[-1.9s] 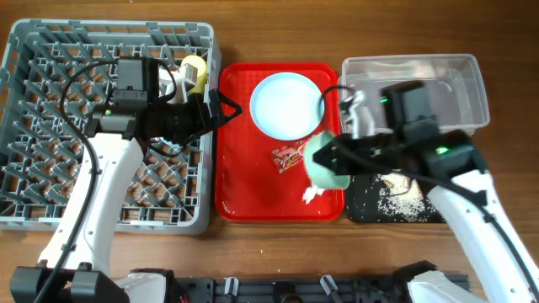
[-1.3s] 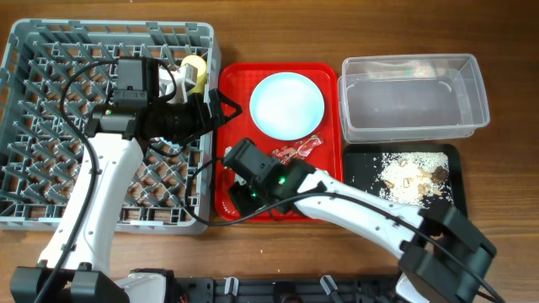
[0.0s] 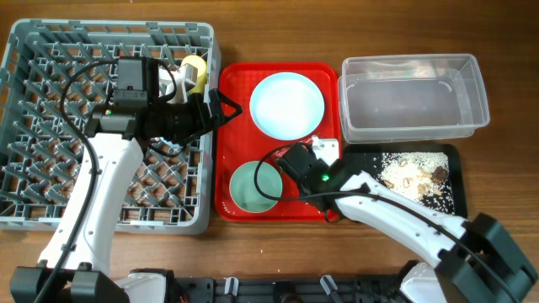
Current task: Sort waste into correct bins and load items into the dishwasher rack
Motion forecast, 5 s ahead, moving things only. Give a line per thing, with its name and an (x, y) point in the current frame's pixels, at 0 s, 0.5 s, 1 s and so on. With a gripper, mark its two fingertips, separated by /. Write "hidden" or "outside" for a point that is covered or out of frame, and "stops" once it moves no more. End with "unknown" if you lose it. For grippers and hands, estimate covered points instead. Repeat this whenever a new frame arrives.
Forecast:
red wrapper: (297, 152) (297, 152) (297, 152) (297, 152) (297, 152) hidden hidden hidden (299, 154) (306, 159) (312, 164)
robot's right gripper: (316, 182)/(331, 182) (320, 164)/(321, 164) (444, 89)/(446, 90) (414, 88)/(459, 96) (320, 122)/(334, 124) (278, 155)/(289, 158) (307, 168)/(318, 171) (287, 142)/(288, 142) (311, 169)/(312, 169) (277, 141)/(278, 142) (298, 157)/(301, 157)

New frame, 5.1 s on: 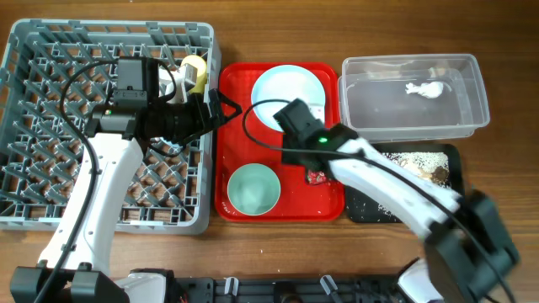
red wrapper: (314, 165) (314, 166) hidden hidden hidden (386, 108) stops
robot's left gripper: (210, 125)/(239, 110) (210, 125)/(239, 110) (210, 125)/(239, 110) (210, 125)/(239, 110) (210, 125)/(239, 110) (210, 124)/(239, 109) (237, 107)/(239, 106) (265, 120)/(273, 119) (254, 140)/(268, 138) (220, 195)/(234, 193) (226, 196)/(230, 195)
robot's right gripper: (293, 148)/(303, 149) (300, 162)/(321, 162) (310, 146)/(310, 146) (399, 81)/(399, 82) (380, 68)/(425, 81) (405, 72)/(458, 86) (382, 83)/(429, 91) (374, 91)/(420, 97) stops

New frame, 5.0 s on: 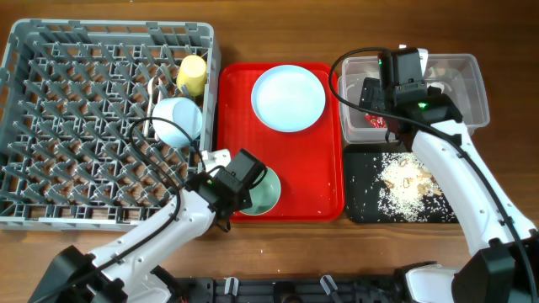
green bowl: (253, 189) (258, 165) (136, 140) (145, 152) (154, 158) (158, 162) (163, 166) (168, 178) (172, 194) stops
robot's left gripper: (226, 196)/(230, 195) (225, 166)/(225, 166) (124, 134)/(124, 134) (133, 151)/(133, 151) (133, 143)/(133, 143) (131, 147)/(131, 147) (155, 147)/(155, 147) (182, 176)/(196, 187) (165, 156)/(165, 156) (155, 199)/(155, 199) (164, 178)/(167, 175)

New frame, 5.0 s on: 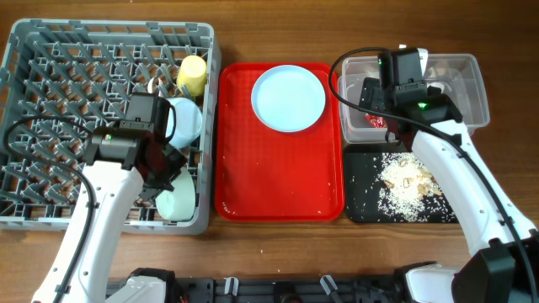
light blue plate: (288, 98) (288, 98) (287, 100) (280, 113) (261, 138) (259, 137) (259, 136) (259, 138) (212, 125) (153, 109) (142, 124)
robot's left gripper: (164, 178)/(167, 175) (178, 142)/(182, 138) (273, 93)/(273, 92) (255, 145)/(255, 145) (242, 138)/(266, 135) (301, 137)/(309, 137) (295, 140)/(304, 140) (296, 138)/(300, 138) (298, 127)/(298, 127) (161, 72)/(161, 72) (142, 101)/(142, 101)

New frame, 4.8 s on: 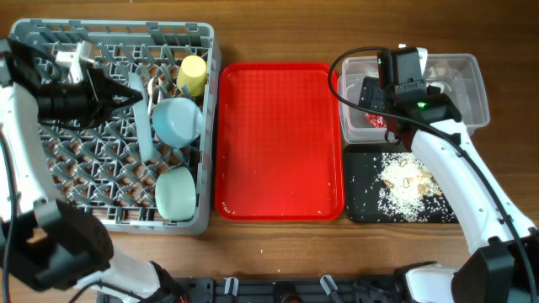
light blue plate: (141, 117) (145, 136) stops
robot's left gripper: (141, 96)/(141, 96) (130, 113)/(151, 92) (109, 81)/(152, 58) (111, 83)/(156, 58) (111, 83)/(156, 58) (111, 83)/(156, 58) (110, 83)/(156, 58) (110, 83)/(156, 58) (110, 83)/(156, 58) (104, 118)/(158, 105) (115, 181)/(163, 190)
robot's right gripper: (374, 90)/(419, 96) (374, 90)/(419, 96) (374, 90)/(419, 96) (374, 90)/(419, 96) (432, 75)/(490, 93) (512, 180)/outside (397, 146)/(441, 142) (375, 157)/(420, 151) stops

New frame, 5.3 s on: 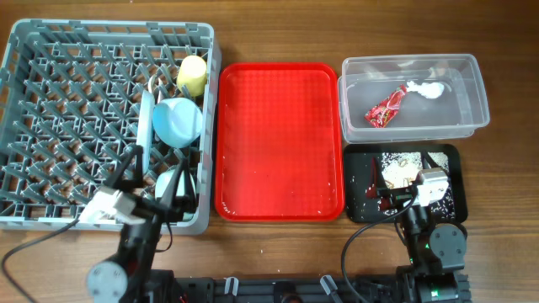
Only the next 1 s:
robot's left gripper: (140, 145)/(182, 156) (145, 160)/(187, 159) (138, 159)/(185, 161)

